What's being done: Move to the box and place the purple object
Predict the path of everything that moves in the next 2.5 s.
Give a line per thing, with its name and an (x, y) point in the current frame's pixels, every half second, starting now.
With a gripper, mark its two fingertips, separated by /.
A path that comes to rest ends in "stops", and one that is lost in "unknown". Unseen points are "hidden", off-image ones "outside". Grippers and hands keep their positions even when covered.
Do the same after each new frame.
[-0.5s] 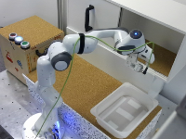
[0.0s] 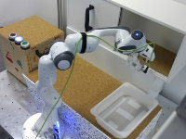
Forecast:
gripper: (147, 59)/(137, 54) (149, 59)/(140, 54) (152, 59)/(143, 54) (152, 59)/(146, 56) (150, 61)/(147, 58) (145, 69)/(141, 66)

